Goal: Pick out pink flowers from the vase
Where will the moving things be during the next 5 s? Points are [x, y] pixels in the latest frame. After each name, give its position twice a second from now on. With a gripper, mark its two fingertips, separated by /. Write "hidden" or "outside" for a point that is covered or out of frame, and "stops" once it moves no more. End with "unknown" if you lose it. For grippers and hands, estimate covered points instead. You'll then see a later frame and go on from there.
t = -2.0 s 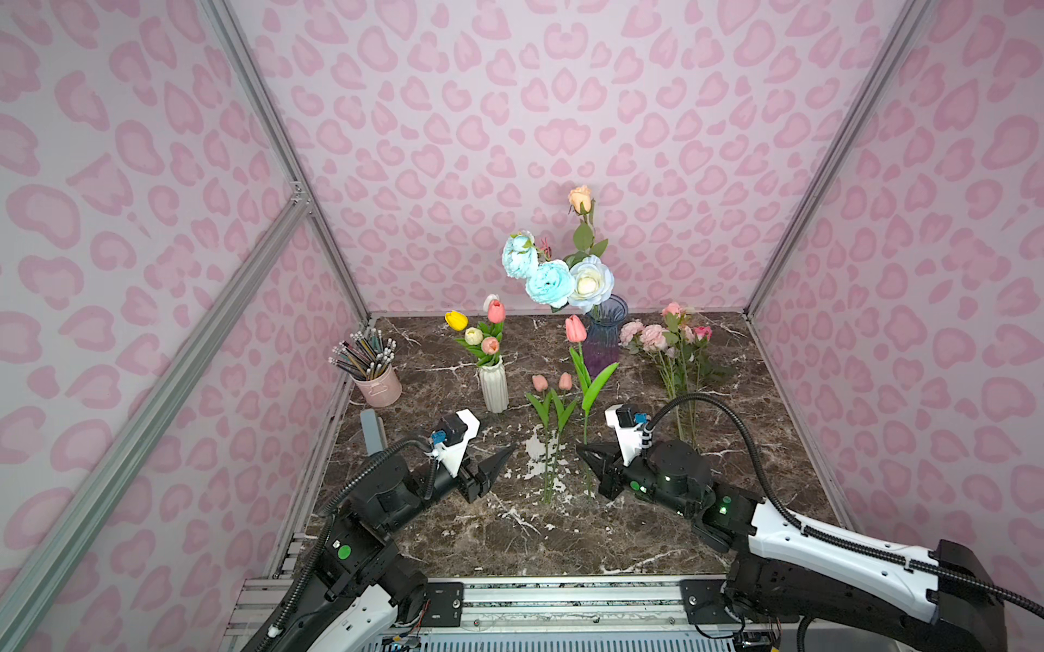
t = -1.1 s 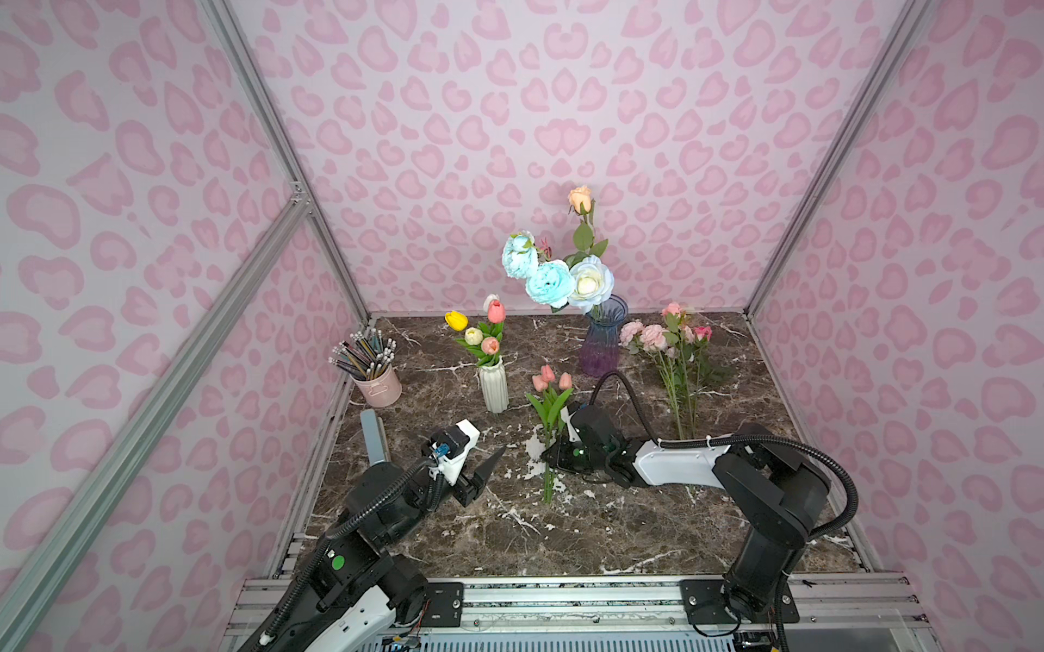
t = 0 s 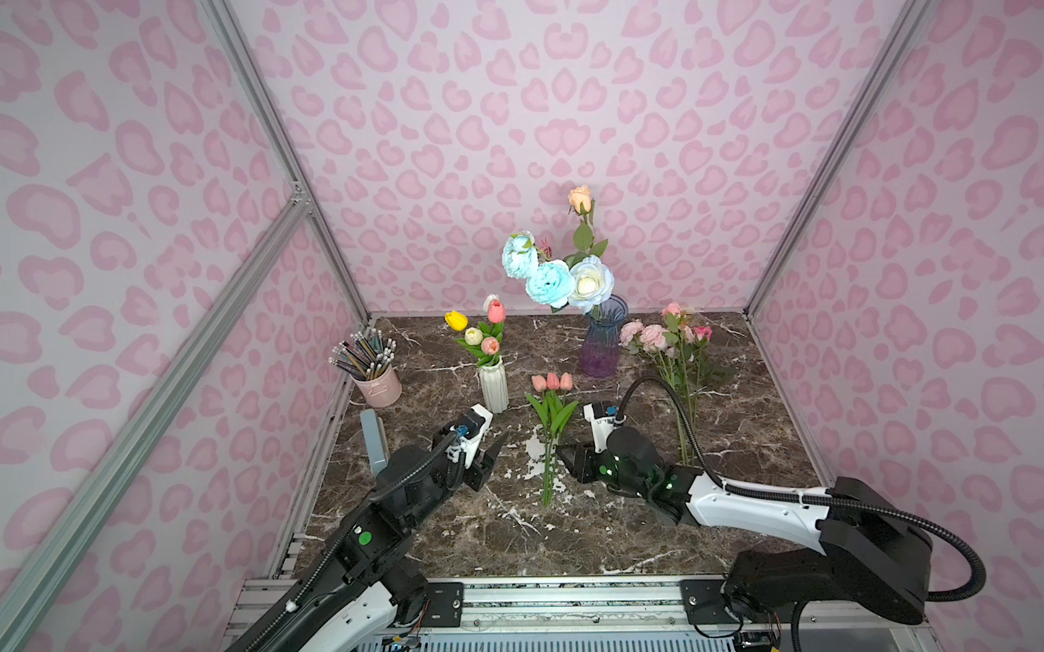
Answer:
pale pink tulip: [491, 357] [491, 357] [491, 356] [491, 354] [491, 352] [490, 350] [490, 348] [480, 339] [454, 316] [462, 355] [508, 397]
robot's left gripper: [485, 415]/[507, 432] [482, 367]/[501, 377] [484, 344]/[500, 352] [489, 344]/[493, 346] [479, 340]/[497, 347] [486, 348]/[493, 351] [490, 341]/[493, 342] [483, 329]/[484, 330] [449, 301]/[450, 302] [467, 345]/[469, 346] [515, 393]/[516, 394]
robot's right gripper: [555, 452]/[565, 451] [550, 473]/[556, 462] [557, 468]/[562, 457] [556, 465]/[561, 455] [556, 464]/[561, 454] [557, 463]/[561, 454] [557, 462]/[562, 453] [558, 462]/[563, 453] [558, 462]/[563, 453] [550, 434]/[558, 413] [540, 432]/[550, 403]

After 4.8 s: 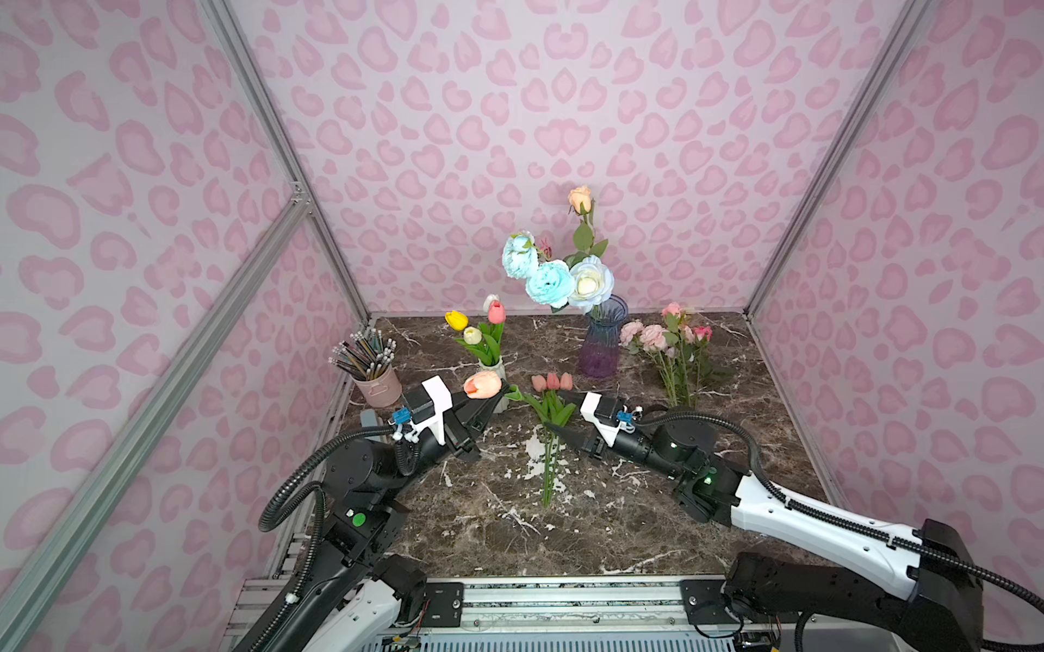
pale pink tulip: [504, 393] [517, 406] [534, 397] [556, 388] [559, 403] stops
robot's left gripper: [505, 382]/[506, 384] [517, 398]/[518, 400] [515, 387]/[529, 413] [486, 407]/[506, 425] [480, 410]/[501, 428] [481, 412]/[501, 430] [480, 411]/[501, 429] [479, 401]/[502, 418] [485, 354]/[507, 366] [503, 332]/[515, 338] [493, 316]/[507, 320]
robot's right gripper: [545, 429]/[555, 401] [538, 427]/[543, 412] [546, 425]/[546, 424] [559, 442]/[560, 442] [553, 454]/[553, 454] [549, 450]/[550, 450] [551, 449]/[558, 452] [565, 444]/[576, 445] [564, 469]/[571, 464] [568, 459]/[573, 452] [570, 455]/[575, 449]

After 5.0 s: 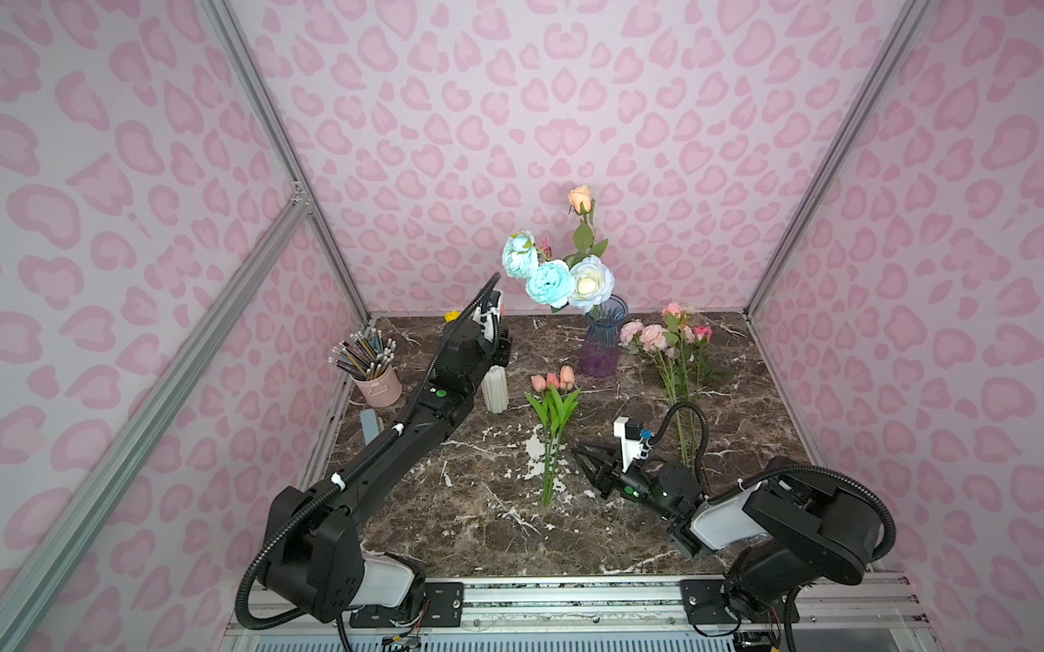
coral pink tulip: [496, 336] [496, 334] [496, 334] [489, 321] [475, 306] [454, 301] [454, 329] [498, 400] [523, 445] [527, 454] [535, 449]
robot's left gripper: [493, 315]/[506, 319] [492, 320]/[504, 322] [495, 321]/[496, 321] [487, 300]/[488, 301] [470, 283]/[472, 283] [452, 281]/[453, 281] [442, 311]/[444, 312] [499, 397]/[500, 398] [526, 440]/[526, 442] [528, 449]/[529, 451] [529, 451]/[530, 453]
robot's right gripper: [570, 455]/[575, 448] [571, 451]/[576, 446] [572, 450]/[577, 445] [572, 450]/[577, 445] [573, 450]/[577, 445] [571, 449]/[576, 445] [566, 444]/[571, 439] [593, 430]/[601, 415] [576, 477]/[582, 446] [555, 491]/[558, 467] [549, 481]/[549, 480]

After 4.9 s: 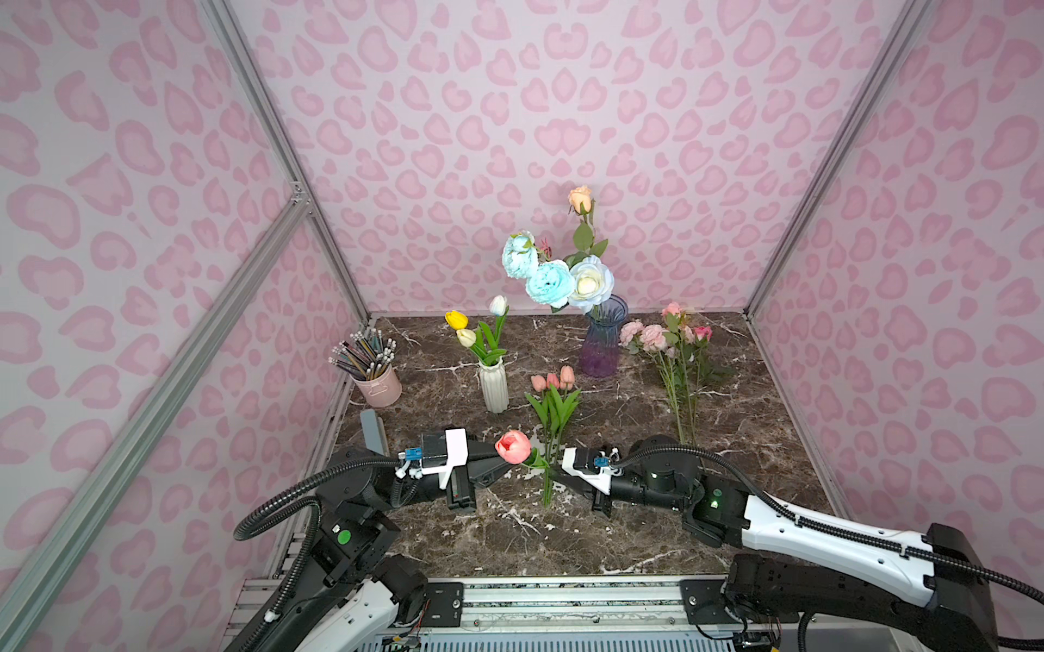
coral pink tulip: [528, 456] [574, 404] [566, 370] [552, 398] [545, 412] stops
robot's left gripper: [529, 450]/[530, 452] [509, 415]/[525, 444] [467, 417]/[491, 432] [460, 418]/[484, 432] [458, 420]/[483, 435] [457, 420]/[482, 435] [455, 419]/[482, 436] [456, 414]/[499, 445] [463, 377]/[501, 398] [411, 414]/[450, 413] [418, 400]/[455, 401]
robot's right gripper: [549, 484]/[550, 478] [568, 475]/[568, 474] [556, 449]/[556, 449] [530, 461]/[530, 461] [537, 469]/[538, 469] [536, 469]/[538, 469] [536, 464]/[544, 467] [544, 428]/[575, 418] [614, 395]/[656, 375] [687, 399]/[731, 401] [687, 390]/[727, 391]

